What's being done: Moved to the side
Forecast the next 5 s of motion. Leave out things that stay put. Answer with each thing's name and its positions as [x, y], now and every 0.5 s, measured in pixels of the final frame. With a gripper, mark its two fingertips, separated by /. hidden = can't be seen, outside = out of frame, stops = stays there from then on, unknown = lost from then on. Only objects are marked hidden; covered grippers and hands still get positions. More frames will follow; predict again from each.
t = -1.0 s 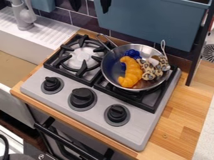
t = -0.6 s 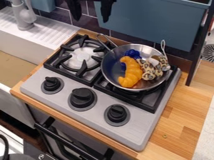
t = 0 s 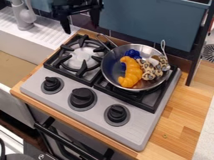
silver frying pan: [135, 66] [135, 66] [135, 66] [134, 66] [130, 68] [124, 71] [118, 73] [107, 74] [96, 68] [85, 63] [81, 63]
orange toy croissant: [131, 72] [131, 72] [131, 72] [130, 72] [125, 74] [119, 76] [113, 79] [101, 80] [90, 73] [79, 69] [75, 68]
blue toy berries: [132, 56] [132, 56] [132, 56] [133, 56] [130, 58] [126, 60] [122, 63] [110, 64] [100, 58] [89, 54] [85, 53]
leopard plush toy: [153, 67] [153, 67] [153, 67] [153, 68] [148, 70] [143, 73] [137, 76] [125, 77] [114, 71] [101, 68] [97, 66]
black robot gripper: [68, 33]/[96, 27] [78, 44]/[103, 37] [85, 49]/[108, 40] [90, 53]/[111, 45] [91, 54]/[109, 48] [93, 54]/[105, 50] [94, 54]/[101, 52] [87, 56]/[92, 54] [78, 48]/[83, 47] [66, 44]/[73, 42] [59, 43]/[71, 40]

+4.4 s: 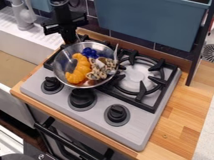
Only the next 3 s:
silver frying pan: [85, 63] [82, 63] [78, 63] [75, 62] stops
orange toy croissant: [79, 69] [76, 69] [72, 68] [68, 68] stops
blue toy berries: [89, 54] [86, 54] [82, 53] [78, 53] stops
leopard plush toy: [102, 68] [98, 67] [94, 66] [90, 64] stops
black robot gripper: [68, 44]/[73, 42] [60, 43]/[71, 40] [53, 43]/[70, 38] [46, 42]/[68, 36] [50, 35]/[75, 31] [65, 27]/[92, 25] [75, 22]/[102, 21]

